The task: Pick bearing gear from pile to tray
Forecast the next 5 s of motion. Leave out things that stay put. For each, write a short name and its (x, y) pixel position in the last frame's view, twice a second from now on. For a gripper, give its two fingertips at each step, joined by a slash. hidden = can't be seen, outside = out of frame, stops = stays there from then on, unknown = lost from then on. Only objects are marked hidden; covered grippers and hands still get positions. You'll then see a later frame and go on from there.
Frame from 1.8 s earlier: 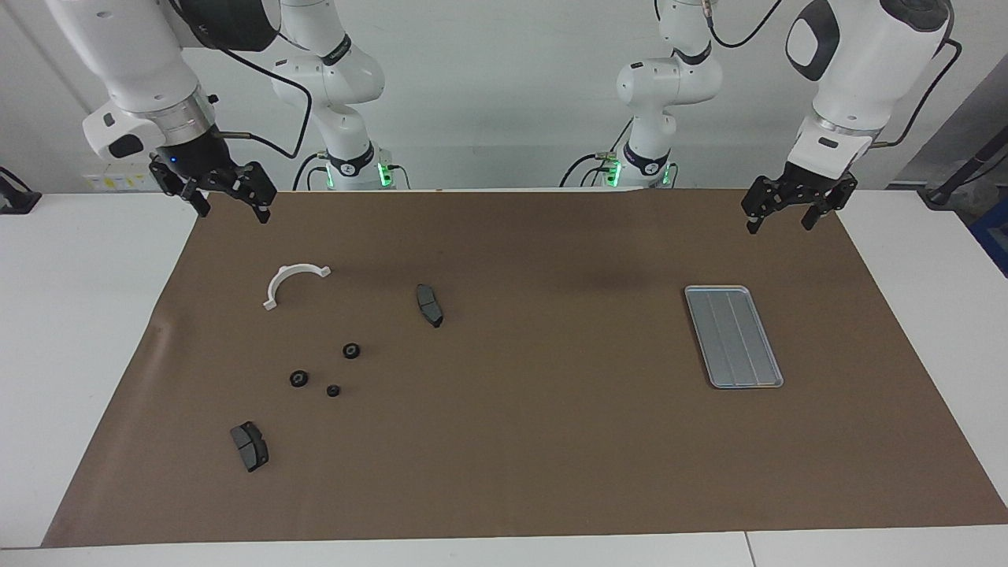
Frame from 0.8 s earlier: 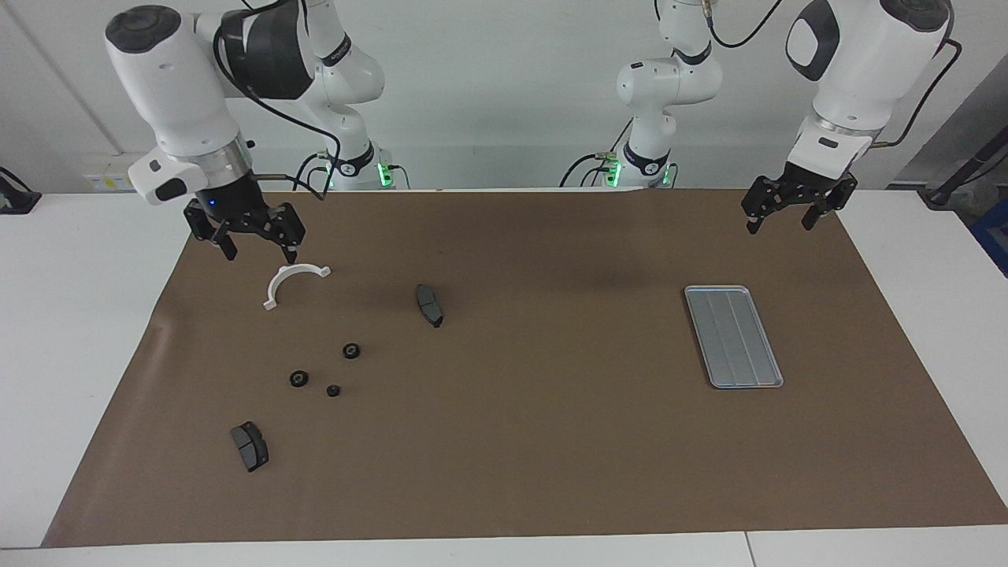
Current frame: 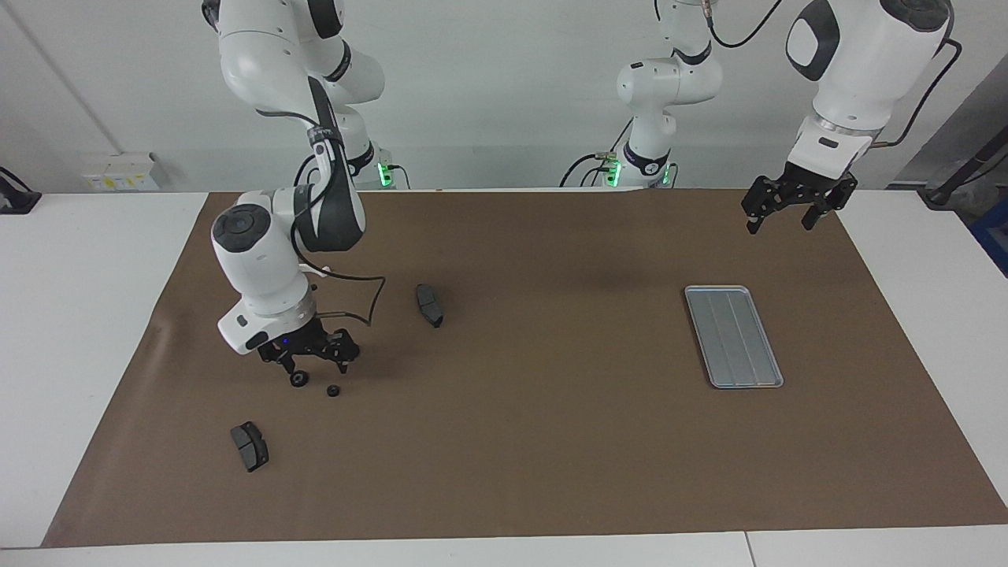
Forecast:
small black bearing gear: (332, 391) (332, 391) (332, 391) (332, 391) (334, 391) (336, 391) (350, 385) (434, 346) (512, 321) (531, 324) (531, 328)
robot's right gripper: (293, 371)/(342, 371) (308, 388)/(354, 387) (320, 391)/(346, 391) (321, 391)/(347, 390) (321, 390)/(347, 389) (330, 390)/(342, 390) (341, 385)/(352, 386) (431, 343)/(442, 346) (515, 320)/(525, 324) (524, 320)/(538, 325) (506, 314)/(546, 328)

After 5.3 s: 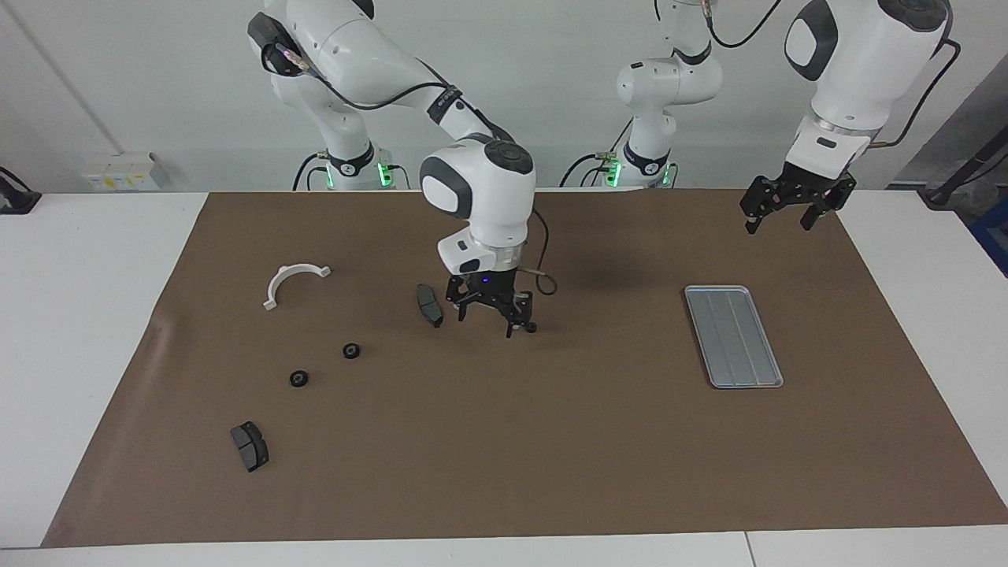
small black bearing gear: (531, 328) (531, 328) (531, 328) (531, 328) (531, 328) (531, 328) (531, 328) (531, 328) (531, 328) (586, 346) (681, 348)
black bearing gear: (351, 350) (351, 350) (351, 350) (351, 350) (351, 350) (351, 350) (351, 353) (356, 343) (379, 332) (431, 322) (495, 322)
robot's left gripper: (754, 229)/(806, 224) (720, 235)/(768, 230) (612, 275)/(657, 267) (534, 307)/(579, 299) (521, 341)/(563, 333) (516, 338)/(554, 332) (522, 335)/(542, 332) (524, 332)/(539, 330) (527, 331)/(537, 330) (563, 347)/(574, 344) (695, 353)/(706, 351)
robot's right gripper: (464, 320)/(507, 335) (369, 345)/(418, 353) (325, 362)/(372, 356) (329, 349)/(373, 342) (332, 348)/(370, 341) (339, 349)/(365, 344) (344, 351)/(358, 349) (344, 336)/(360, 336) (373, 328)/(389, 329) (425, 316)/(440, 318) (497, 318)/(511, 320)

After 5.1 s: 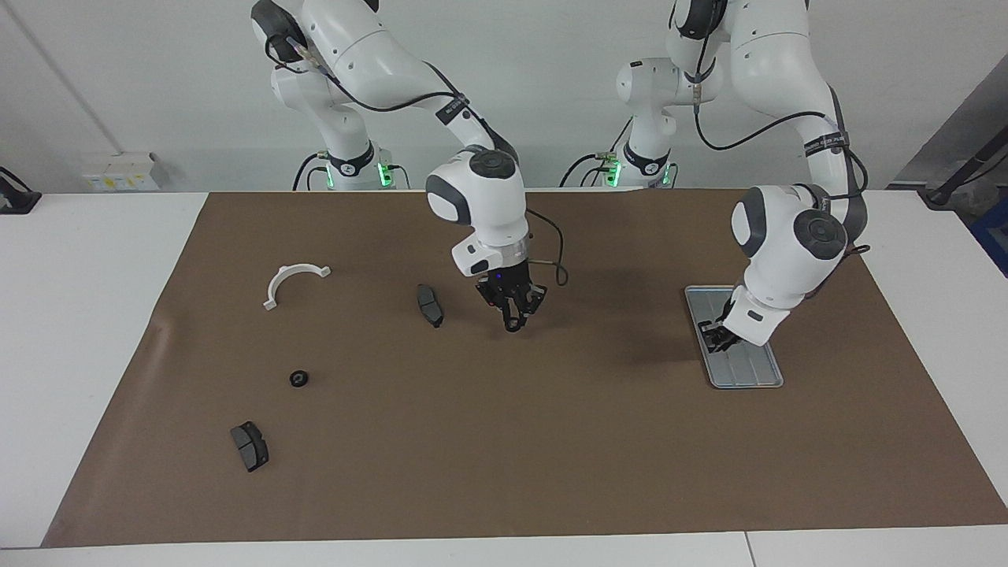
robot's left gripper: (713, 349)/(725, 348) (720, 341)/(732, 340) (709, 344)/(737, 342) (621, 341)/(648, 337) (538, 334)/(563, 330) (515, 337)/(539, 335) (509, 341)/(534, 339) (503, 338)/(529, 336) stops
robot's right gripper: (509, 322)/(523, 325) (512, 329)/(530, 334) (480, 320)/(522, 331) (385, 330)/(434, 336) (309, 356)/(359, 349) (281, 378)/(329, 366) (280, 383)/(326, 370) (278, 379)/(322, 366) (285, 378)/(316, 369) stops

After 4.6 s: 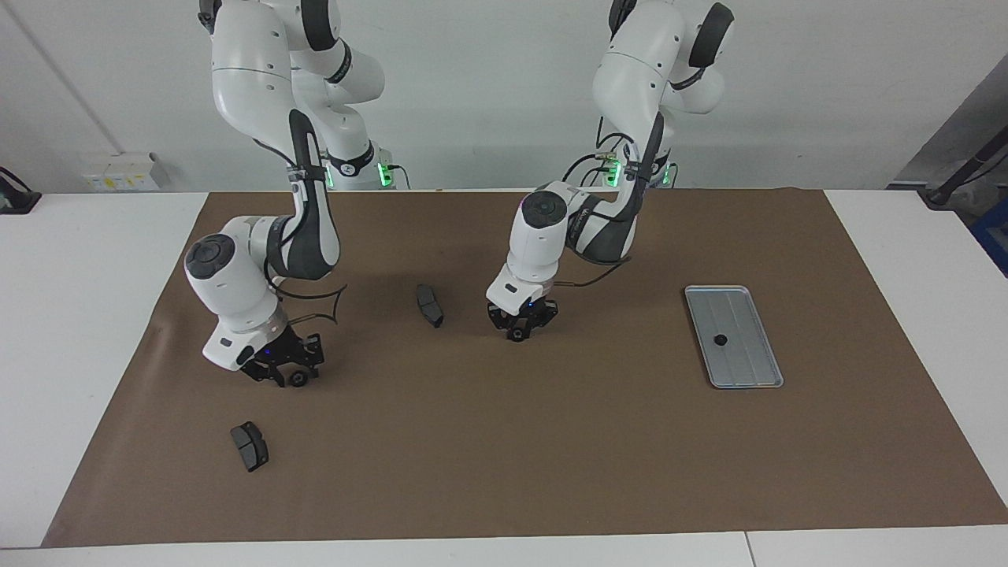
black bearing gear: (517, 334) (530, 340) (584, 351) (682, 354) (727, 328) (733, 318) stops
black bearing gear: (298, 378) (298, 378) (307, 373) (353, 355) (451, 330) (503, 321) (510, 326) stops
robot's left gripper: (507, 337)/(524, 336) (509, 338)/(525, 337) (576, 364)/(592, 360) (685, 358)/(702, 356) (734, 323)/(750, 324) (725, 318)/(750, 320) (713, 328)/(746, 328) (629, 331)/(661, 325) (539, 335)/(571, 329) (506, 342)/(537, 339) (499, 338)/(528, 336)
robot's right gripper: (283, 383)/(314, 374) (286, 383)/(309, 377) (292, 381)/(309, 377) (339, 357)/(356, 356) (455, 326)/(471, 329) (496, 324)/(511, 329) (500, 324)/(519, 329) (478, 320)/(519, 331) (391, 330)/(438, 340) (311, 319)/(362, 327) (222, 267)/(278, 273)

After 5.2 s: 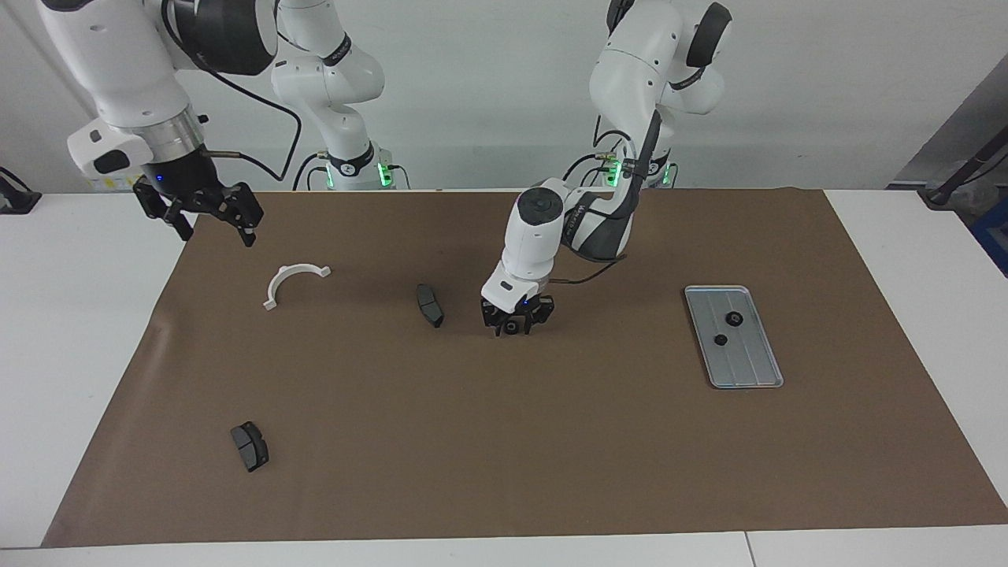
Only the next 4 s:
black bearing gear: (510, 328) (510, 328) (512, 328) (561, 344) (644, 351) (726, 343) (747, 346) stops
robot's left gripper: (496, 335)/(524, 333) (498, 334)/(522, 332) (503, 334)/(519, 333) (542, 349)/(557, 346) (678, 358)/(693, 354) (743, 343)/(758, 340) (747, 352)/(761, 350) (741, 355)/(775, 350) (759, 334)/(802, 329)
robot's right gripper: (190, 237)/(248, 242) (190, 223)/(247, 228) (188, 220)/(245, 225) (188, 218)/(245, 224) (199, 215)/(255, 219) stops

